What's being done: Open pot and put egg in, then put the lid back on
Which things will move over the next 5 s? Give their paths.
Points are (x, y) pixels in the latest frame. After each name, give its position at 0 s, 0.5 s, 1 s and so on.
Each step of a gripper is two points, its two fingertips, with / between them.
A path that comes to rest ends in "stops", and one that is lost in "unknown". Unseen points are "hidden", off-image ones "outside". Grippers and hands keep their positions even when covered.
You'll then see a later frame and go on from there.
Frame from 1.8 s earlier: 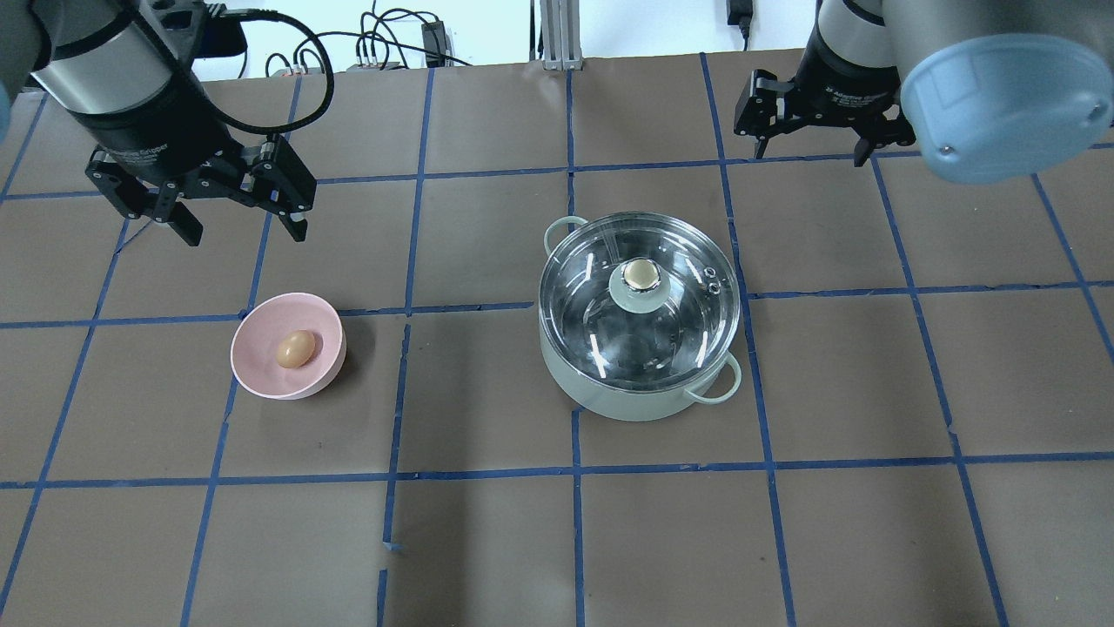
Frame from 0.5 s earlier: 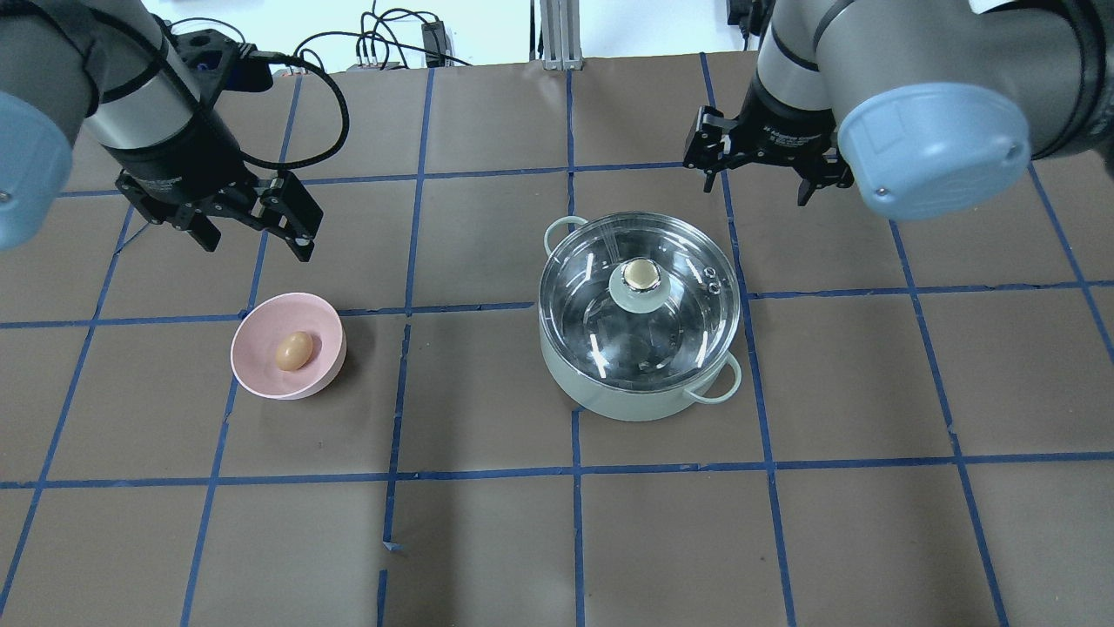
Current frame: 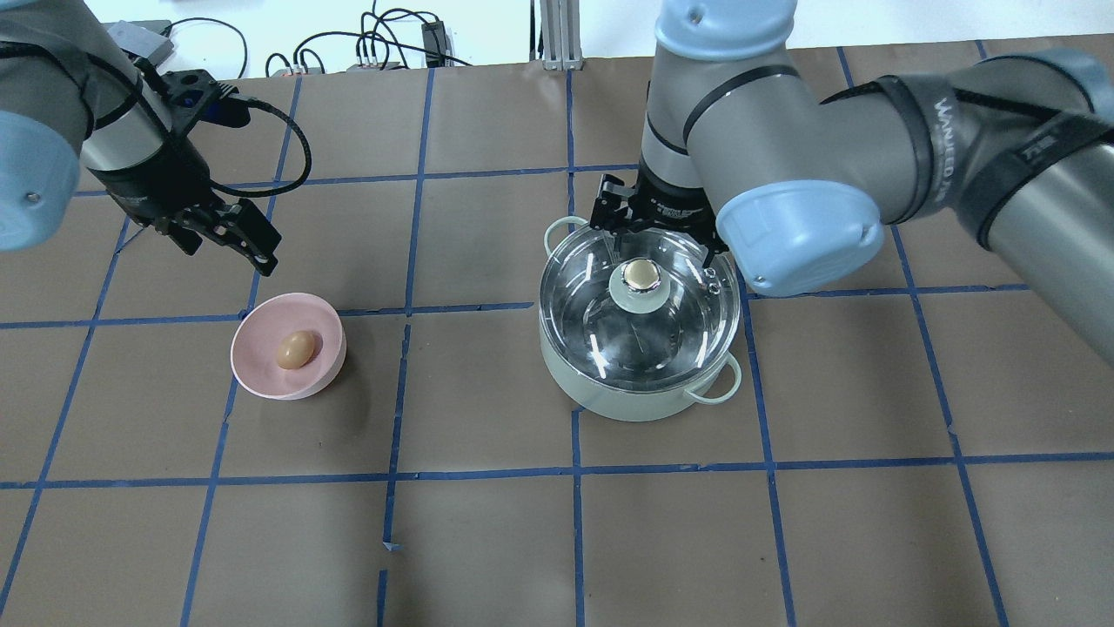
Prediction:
glass pot lid: (639, 298) (639, 298) (642, 299) (646, 295) (699, 230) (758, 182) (813, 173) (838, 171) stops
robot's left gripper: (198, 248)/(269, 267) (204, 276)/(269, 293) (218, 303)/(278, 322) (232, 320)/(288, 340) (246, 334)/(301, 354) (257, 336)/(311, 356) (260, 334)/(313, 353) (264, 340)/(318, 359) (265, 340)/(319, 358) (266, 335)/(320, 351) (272, 337)/(327, 349)
robot's right gripper: (623, 245)/(703, 261) (610, 277)/(685, 292) (617, 282)/(672, 292) (626, 274)/(666, 282) (653, 193)/(695, 202) (742, 154)/(787, 161) (799, 147)/(846, 154) (822, 144)/(870, 150) stops

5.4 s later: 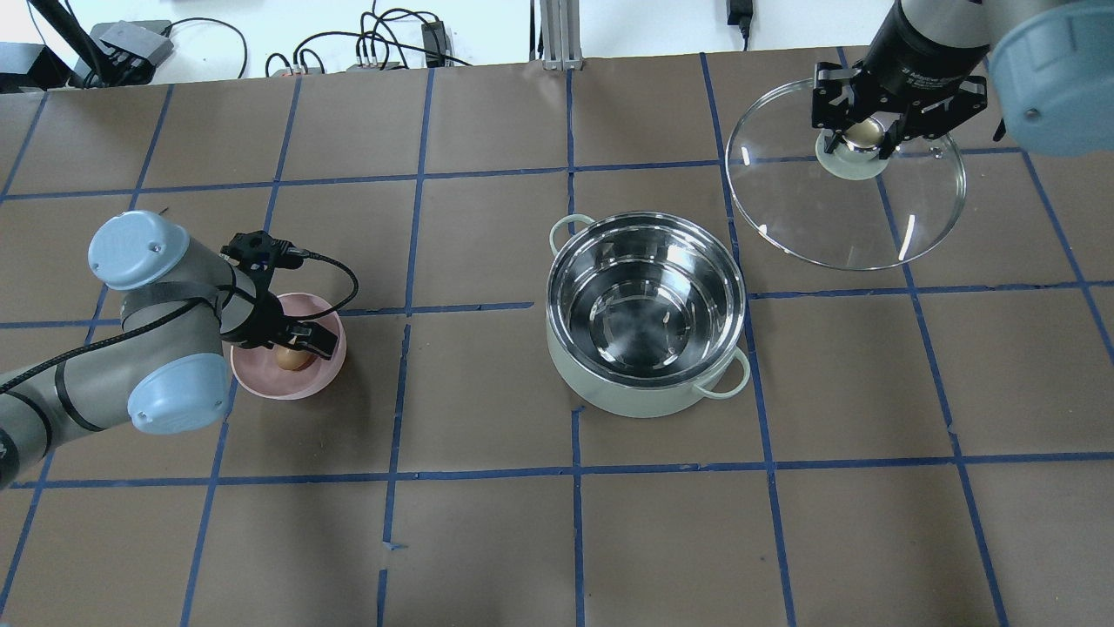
brown egg: (294, 355) (296, 357) (302, 360) (304, 361) (305, 359) (307, 339) (349, 290) (454, 253) (562, 255) (599, 266) (616, 272)
robot's left gripper: (273, 340)/(327, 350) (278, 343)/(329, 351) (284, 346)/(327, 351) (292, 349)/(326, 353) (294, 348)/(323, 351) (295, 331)/(324, 334) (331, 282)/(363, 285) (432, 232)/(467, 233) (552, 244)/(588, 246) (591, 256)/(625, 259) (602, 256)/(635, 259)

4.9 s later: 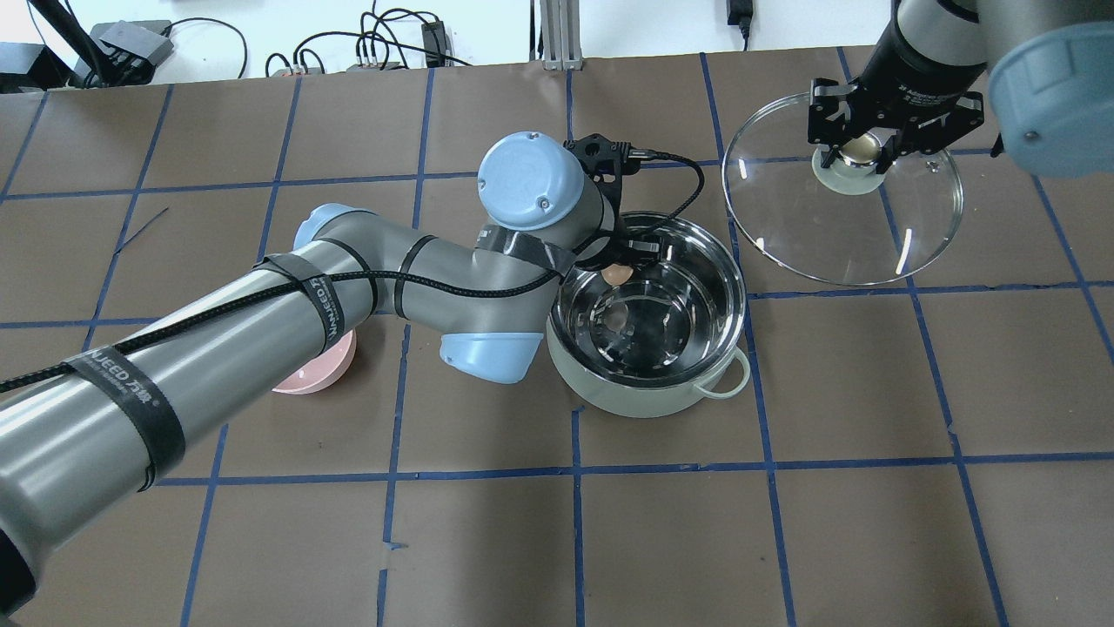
glass pot lid: (842, 188) (842, 188) (842, 188) (842, 189) (826, 197) (735, 227) (644, 260) (632, 273) (645, 288) stops
robot's left gripper: (601, 256)/(634, 259) (595, 243)/(642, 247) (473, 189)/(544, 189) (308, 212)/(390, 205) (198, 213)/(298, 205) (197, 212)/(296, 206) (196, 210)/(295, 204) (199, 205)/(297, 198) stops
robot's right gripper: (826, 163)/(874, 169) (827, 163)/(875, 169) (826, 164)/(874, 169) (825, 164)/(873, 169) (816, 172)/(864, 177) (710, 204)/(754, 211) (618, 239)/(657, 248) (612, 249)/(652, 257) (631, 268)/(671, 274) (631, 268)/(671, 275) (627, 260)/(667, 268)

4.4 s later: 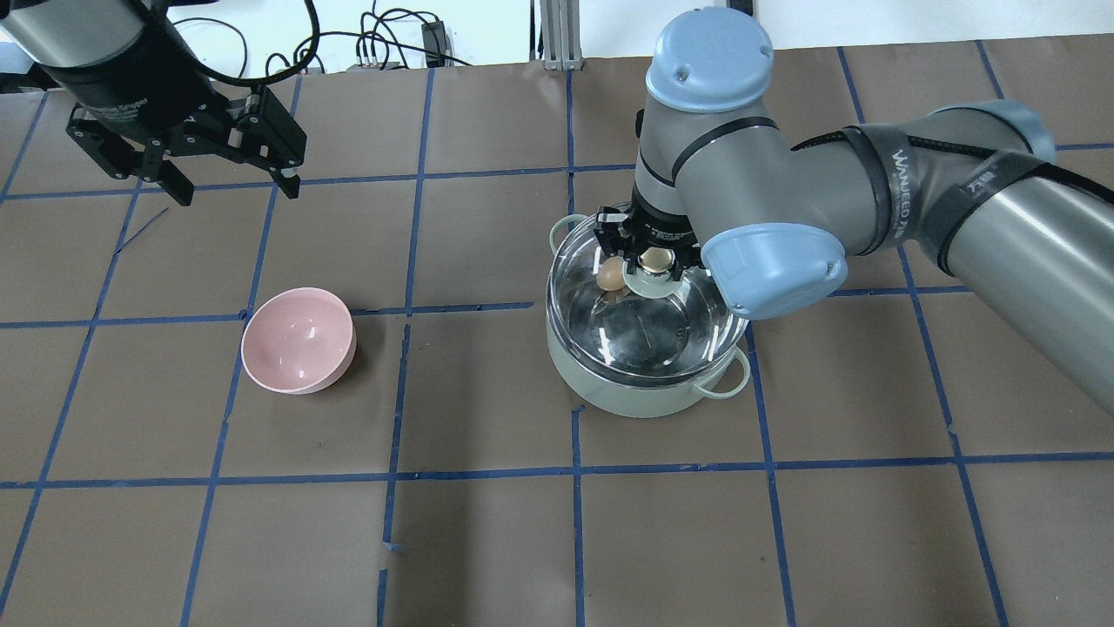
robot's right gripper: (632, 269)/(672, 275) (628, 260)/(667, 268) (624, 263)/(664, 273) (622, 266)/(661, 276) (627, 271)/(666, 282) (628, 272)/(667, 282) (629, 271)/(668, 281) (623, 263)/(675, 277) (657, 214)/(734, 236) (760, 193)/(845, 208) (788, 176)/(880, 190)

